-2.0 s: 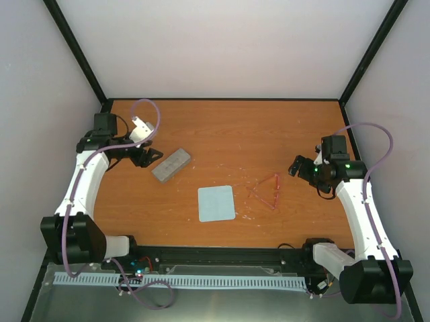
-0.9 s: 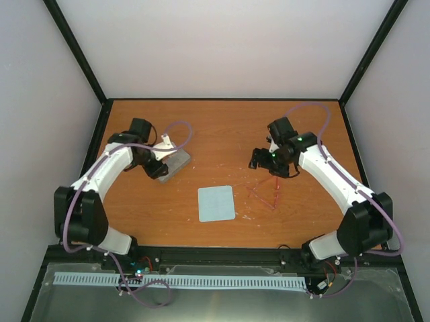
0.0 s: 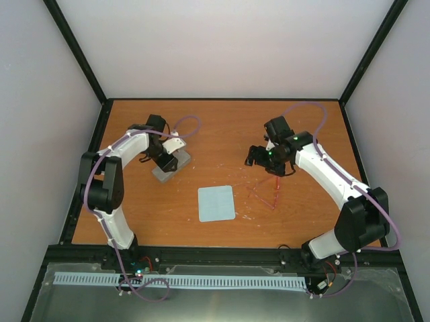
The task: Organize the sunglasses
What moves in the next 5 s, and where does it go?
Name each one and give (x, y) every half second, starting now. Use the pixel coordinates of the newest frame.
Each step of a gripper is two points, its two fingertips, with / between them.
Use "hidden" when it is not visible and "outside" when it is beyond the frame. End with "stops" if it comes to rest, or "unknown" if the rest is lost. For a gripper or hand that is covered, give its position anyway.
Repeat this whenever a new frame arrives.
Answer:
robot's left gripper: (168, 162)/(176, 170) (169, 164)/(176, 171) (168, 164)/(176, 172) (168, 159)/(176, 168) (166, 156)/(175, 166) (168, 158)/(178, 169) (168, 160)/(178, 171) (168, 161)/(177, 172) (177, 157)/(183, 163) (181, 146)/(190, 154) (168, 161)/(180, 172)
robot's right gripper: (246, 163)/(267, 171) (244, 164)/(266, 172) (244, 164)/(266, 172) (244, 164)/(266, 172) (244, 164)/(266, 173) (243, 165)/(266, 174) (243, 166)/(266, 175) (244, 166)/(266, 176) (242, 166)/(264, 175) (236, 157)/(255, 165) (236, 157)/(255, 165)

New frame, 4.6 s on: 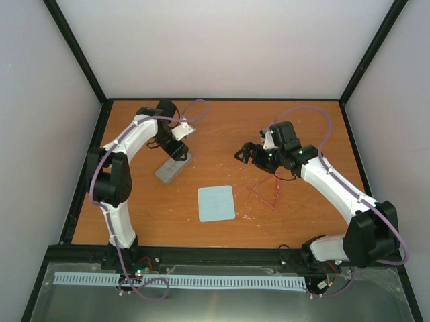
grey glasses case with green lining: (174, 166) (174, 166) (176, 165) (196, 149) (215, 134) (222, 139) (222, 136) (224, 135) (227, 135) (226, 134) (223, 132)
robot's left gripper: (176, 151)/(186, 160) (166, 163)/(178, 174) (166, 165)/(178, 176) (179, 156)/(189, 164) (212, 138)/(214, 141) (220, 145)/(220, 147) (222, 143)/(220, 144) (223, 142)/(220, 143) (225, 140)/(222, 142) (213, 130)/(212, 131) (222, 138)/(219, 140)
robot's right gripper: (235, 156)/(255, 164) (236, 157)/(255, 165) (236, 157)/(256, 165) (235, 159)/(253, 167) (231, 147)/(242, 154) (222, 130)/(232, 135) (223, 131)/(230, 134) (225, 131)/(229, 133) (229, 133)/(234, 134) (234, 143)/(236, 143) (229, 135)/(235, 137)

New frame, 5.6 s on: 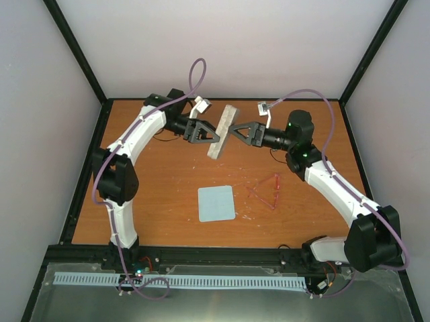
grey glasses case with green lining: (223, 131) (224, 132) (227, 136) (228, 139) (230, 139) (232, 139) (232, 138) (232, 135) (236, 116) (235, 110) (233, 110)
robot's left gripper: (224, 139)/(219, 140) (224, 140)/(220, 141) (228, 143)/(223, 144) (228, 140)/(224, 144) (227, 136)/(225, 141) (224, 133)/(224, 139) (216, 129)/(219, 135) (197, 107)/(198, 109) (196, 113)/(198, 118) (201, 111)/(201, 116) (212, 118)/(211, 120)
robot's right gripper: (230, 129)/(234, 130) (228, 129)/(232, 130) (228, 129)/(231, 130) (228, 131)/(233, 132) (230, 131)/(235, 132) (233, 131)/(239, 133) (237, 134)/(240, 135) (241, 135)/(245, 134) (247, 117)/(244, 117) (246, 113)/(243, 111) (244, 113)/(240, 112)

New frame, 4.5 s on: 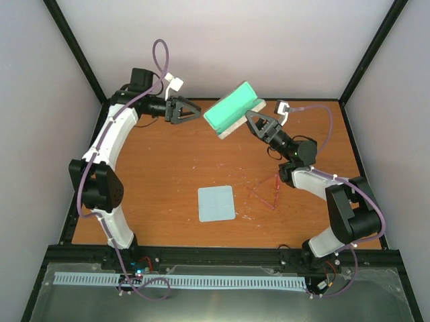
grey glasses case with green lining: (235, 110) (233, 110) (230, 107) (219, 132) (211, 159) (214, 159) (217, 157) stops
robot's left gripper: (201, 111)/(201, 116) (212, 118)/(211, 120) (210, 112)/(211, 113) (199, 125)/(200, 128) (192, 158)/(193, 161) (199, 149)/(199, 153) (202, 149)/(203, 153) (201, 141)/(203, 156) (203, 124)/(206, 134) (196, 181)/(197, 186) (193, 180)/(195, 186)
robot's right gripper: (246, 113)/(243, 111) (244, 113)/(240, 112) (242, 115)/(237, 114) (257, 136)/(267, 139) (261, 147)/(274, 152) (261, 150)/(275, 156) (261, 150)/(275, 156) (261, 153)/(276, 160) (253, 154)/(260, 154) (234, 185)/(239, 183) (230, 189)/(236, 187)

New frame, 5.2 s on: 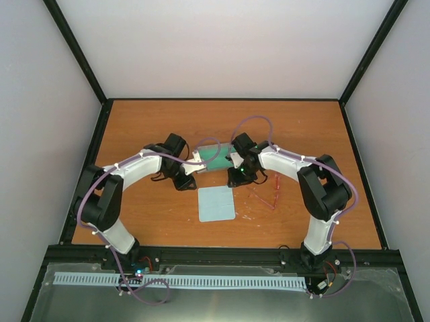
robot's left gripper: (193, 183)/(196, 188) (195, 185)/(198, 190) (195, 189)/(198, 194) (196, 188)/(199, 193) (196, 189)/(199, 193) (200, 189)/(201, 191) (201, 190)/(201, 190) (203, 182)/(203, 182) stops

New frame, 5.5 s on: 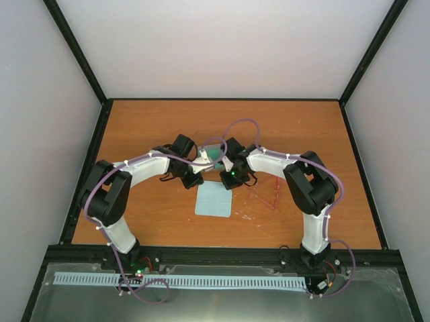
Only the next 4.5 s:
robot's left gripper: (202, 183)/(202, 183) (202, 183)/(202, 183) (201, 184)/(201, 184) (201, 190)/(201, 190) (201, 197)/(201, 197) (200, 199)/(202, 204) (199, 198)/(200, 201) (199, 192)/(201, 195) (198, 193)/(200, 197) (198, 195)/(200, 199)
robot's right gripper: (227, 187)/(227, 187) (226, 184)/(227, 184) (226, 192)/(227, 192) (226, 195)/(226, 195) (227, 201)/(228, 201) (225, 204)/(230, 202) (224, 197)/(227, 196) (225, 198)/(233, 195) stops

